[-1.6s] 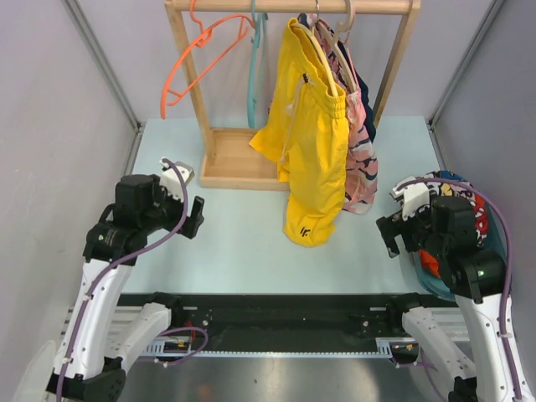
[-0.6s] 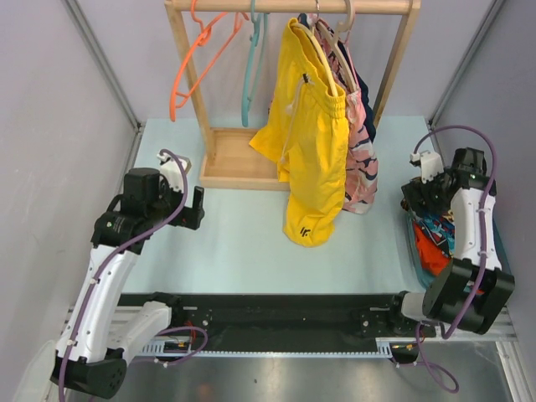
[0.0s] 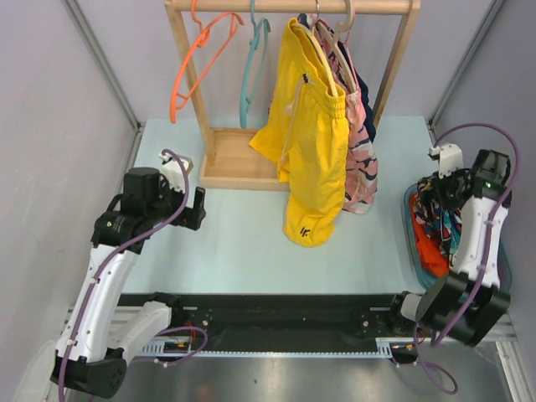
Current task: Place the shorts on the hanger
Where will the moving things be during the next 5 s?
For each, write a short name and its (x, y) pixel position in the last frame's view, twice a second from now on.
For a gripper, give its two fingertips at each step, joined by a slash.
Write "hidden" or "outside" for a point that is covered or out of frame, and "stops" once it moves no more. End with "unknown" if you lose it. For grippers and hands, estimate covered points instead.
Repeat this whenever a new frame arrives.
colorful comic-print shorts: (442, 214) (392, 243) (341, 272) (301, 278) (268, 250) (273, 267) (275, 273) (273, 274) (264, 269) (240, 245) (236, 242)
robot's left gripper: (174, 202)/(204, 212) (178, 195)/(207, 206) (183, 190)/(210, 210) (206, 209)/(223, 236) (214, 208)/(220, 245) (247, 240)/(238, 264) (264, 249)/(250, 266) (264, 256)/(257, 265) (250, 234)/(250, 234) (198, 211)/(198, 211) (198, 220)/(201, 222)
robot's right gripper: (438, 199)/(438, 199) (421, 160)/(421, 160) (343, 228)/(343, 228) (287, 236)/(287, 236) (271, 229)/(271, 229) (267, 245)/(267, 245) (254, 248)/(254, 248) (250, 255)/(250, 255) (264, 219)/(258, 203) (289, 224)/(291, 212) (268, 234)/(277, 224)

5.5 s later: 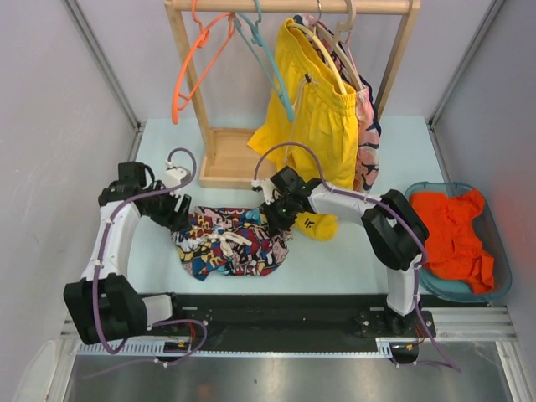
colorful comic-print shorts: (232, 241) (230, 241) (231, 241) (232, 240) (234, 240) (232, 229) (228, 209) (232, 208) (245, 245) stops
teal plastic hanger: (265, 59) (260, 60) (259, 61) (257, 61) (251, 61) (252, 61) (258, 61) stops
robot's left gripper: (174, 215)/(190, 225) (165, 220)/(177, 230) (171, 211)/(182, 223) (170, 208)/(181, 223) (183, 213)/(191, 229) (189, 219)/(189, 219) (163, 158)/(163, 158) (175, 159)/(175, 159) (208, 244)/(210, 251) (197, 210)/(207, 240) (176, 160)/(204, 173)
robot's right gripper: (271, 235)/(272, 235) (274, 230)/(274, 230) (267, 237)/(279, 226) (273, 238)/(273, 238) (280, 225)/(280, 225) (288, 211)/(288, 211) (294, 162)/(294, 162) (294, 150)/(294, 150) (294, 249)/(294, 249) (303, 260)/(300, 228) (284, 152)/(307, 129)

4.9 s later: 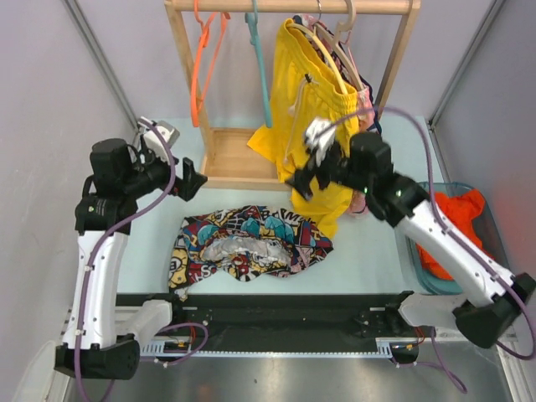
teal plastic hanger: (260, 60) (258, 60) (259, 60) (256, 53) (269, 51) (277, 115) (270, 198) (261, 225) (261, 229) (276, 235) (283, 238)
robot's left gripper: (180, 160)/(206, 176) (161, 154)/(193, 162) (155, 156)/(189, 164) (156, 156)/(189, 165) (157, 155)/(190, 163) (172, 163)/(202, 175) (202, 202)/(221, 229) (220, 231)/(220, 234) (221, 241)/(221, 243) (223, 243)/(223, 246) (208, 222)/(215, 243)
robot's right gripper: (286, 181)/(305, 153) (253, 88)/(282, 71) (248, 102)/(274, 91) (269, 88)/(272, 87) (286, 80)/(289, 79) (313, 143)/(315, 141) (316, 222)/(317, 219) (311, 233)/(311, 230) (290, 244)/(291, 215) (266, 241)/(266, 235) (280, 239)/(280, 238)

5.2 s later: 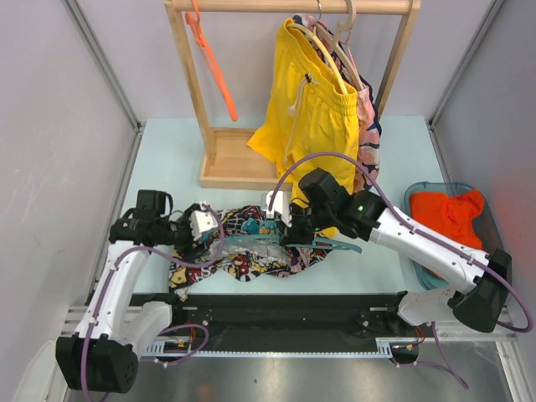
teal plastic hanger: (286, 239) (279, 240) (271, 240) (262, 235) (254, 231) (252, 227) (252, 229) (247, 241) (245, 222) (243, 220) (237, 222)
robot's left gripper: (204, 229)/(210, 252) (202, 245)/(204, 260) (204, 247)/(204, 247) (202, 230)/(204, 255) (190, 228)/(192, 255) (202, 240)/(202, 243) (204, 238)/(205, 241) (198, 248)/(199, 251) (202, 239)/(203, 242) (197, 237)/(198, 241) (192, 244)/(193, 248)
robot's right gripper: (280, 240)/(280, 239) (271, 242)/(271, 241) (261, 243)/(261, 242) (250, 238)/(250, 237) (246, 233)/(246, 232) (244, 234)/(244, 233) (268, 248)/(267, 228) (273, 273)/(265, 250) (290, 253)/(286, 221) (279, 284)/(268, 270) (289, 264)/(289, 264)

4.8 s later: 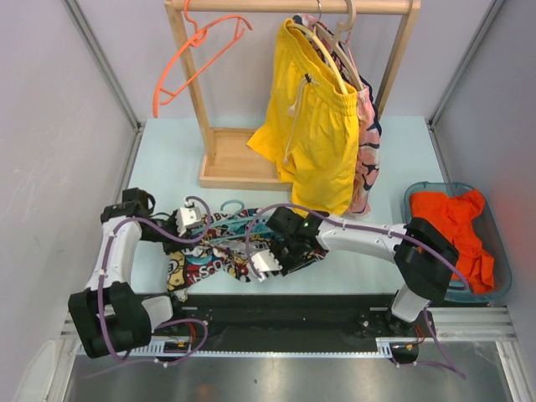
colorful comic-print shorts: (244, 247) (244, 249) (244, 249) (244, 248) (244, 248) (245, 248) (246, 246) (246, 245) (246, 243) (250, 231) (262, 210)
teal plastic hanger: (240, 224) (233, 220) (237, 228) (240, 232) (243, 232) (247, 227) (243, 213) (244, 211) (243, 205) (254, 183) (277, 146)
robot's left gripper: (195, 241)/(196, 245) (185, 237)/(186, 241) (187, 244)/(188, 248) (189, 247)/(189, 251) (196, 244)/(196, 248) (194, 239)/(195, 243) (193, 219)/(193, 223) (193, 211)/(194, 216) (197, 210)/(197, 215) (198, 197)/(204, 222) (180, 164)/(201, 192)
robot's right gripper: (281, 268)/(280, 267) (299, 248)/(299, 248) (312, 239)/(312, 239) (313, 243)/(313, 243) (308, 245)/(308, 245) (311, 246)/(306, 217) (278, 217)/(280, 190) (267, 225)/(266, 212) (272, 212)/(272, 207) (274, 206)/(275, 205) (304, 172)/(305, 171)

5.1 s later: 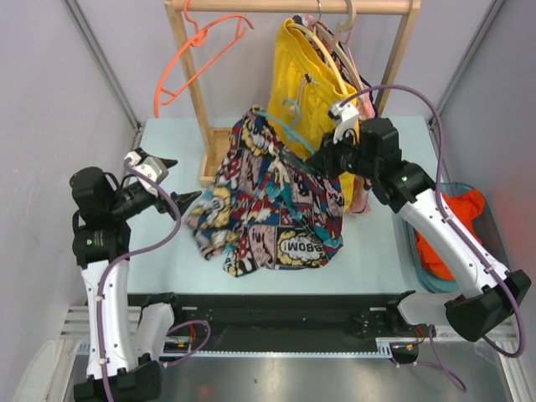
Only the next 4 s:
colorful comic-print shorts: (270, 203) (268, 180) (266, 164) (271, 146) (275, 130) (277, 130) (283, 130) stops
teal plastic hanger: (287, 132) (271, 109) (279, 83) (285, 60) (291, 40) (294, 41) (294, 45) (296, 48) (296, 49)
robot's left gripper: (178, 162)/(201, 190) (214, 163)/(234, 189) (236, 136)/(253, 147) (224, 142)/(243, 157) (218, 150)/(241, 164) (196, 153)/(223, 158) (174, 158)/(199, 157) (171, 174)/(197, 178) (167, 208)/(194, 217)
robot's right gripper: (307, 160)/(309, 159) (286, 139)/(288, 139) (282, 120)/(284, 120) (286, 61)/(288, 61) (286, 55)/(288, 55) (289, 62)/(297, 64) (296, 57)/(326, 61) (331, 114)/(366, 103) (361, 194)/(394, 180)

